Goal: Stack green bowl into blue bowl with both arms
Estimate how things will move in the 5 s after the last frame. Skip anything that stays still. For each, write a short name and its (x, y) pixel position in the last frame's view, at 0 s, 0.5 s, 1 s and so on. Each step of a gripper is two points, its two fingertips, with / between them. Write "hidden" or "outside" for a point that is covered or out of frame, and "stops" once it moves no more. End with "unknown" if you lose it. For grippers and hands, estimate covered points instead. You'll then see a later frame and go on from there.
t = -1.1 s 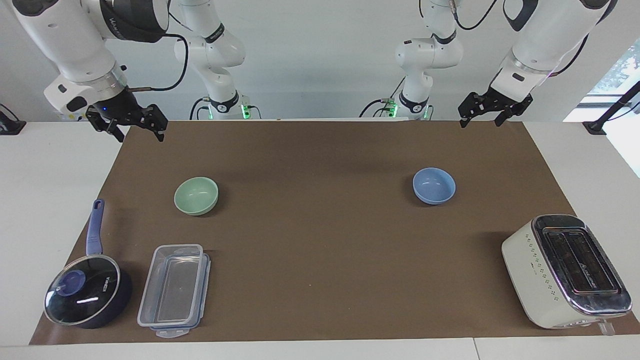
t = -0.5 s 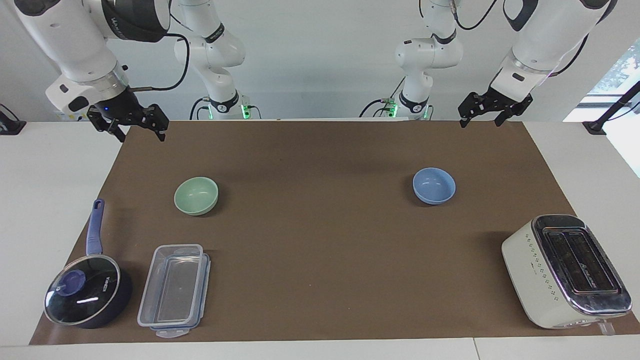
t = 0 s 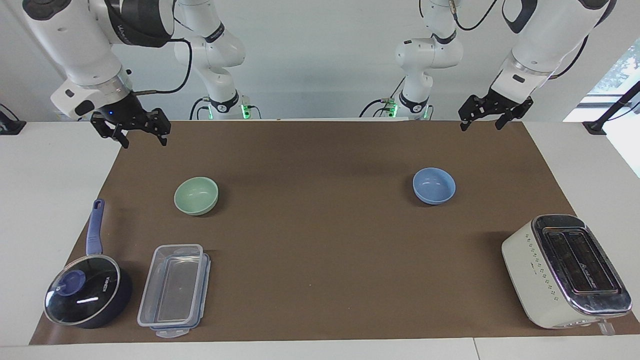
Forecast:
green bowl: (196, 196) (196, 196) (196, 196) (196, 196) (198, 193) (207, 187) (226, 179) (235, 180) (238, 180) (263, 178) (304, 177)
blue bowl: (434, 186) (434, 186) (434, 186) (434, 186) (433, 184) (401, 180) (331, 176) (327, 181) stops
robot's left gripper: (464, 134)/(496, 132) (450, 167)/(480, 168) (443, 185)/(469, 187) (440, 185)/(462, 187) (450, 188)/(452, 188) (416, 184)/(417, 185) (348, 180)/(349, 180) (344, 185)/(345, 185) (338, 187)/(348, 188) (370, 166)/(400, 167) (440, 145)/(472, 144)
robot's right gripper: (133, 151)/(167, 148) (155, 186)/(183, 183) (166, 202)/(189, 201) (176, 204)/(193, 202) (184, 201)/(186, 201) (180, 193)/(182, 193) (204, 186)/(206, 185) (214, 186)/(216, 186) (217, 186)/(219, 186) (237, 184)/(239, 184) (299, 182)/(300, 182)

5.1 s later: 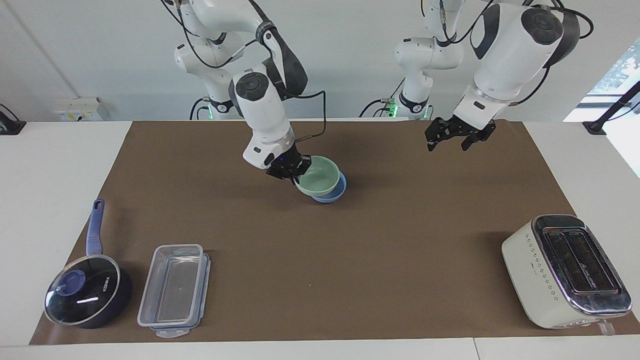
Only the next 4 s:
green bowl: (316, 176) (328, 178) (329, 177) (327, 178) stops
robot's left gripper: (450, 141)/(483, 140) (466, 131)/(498, 129) (473, 127)/(507, 124) (471, 138)/(503, 135) stops
robot's right gripper: (301, 183)/(302, 182) (308, 186)/(310, 185) (310, 185)/(311, 185) (308, 186)/(310, 185) (309, 185)/(310, 185) (308, 185)/(311, 184) (300, 187)/(316, 184) (221, 179)/(250, 177) (141, 144)/(179, 144)

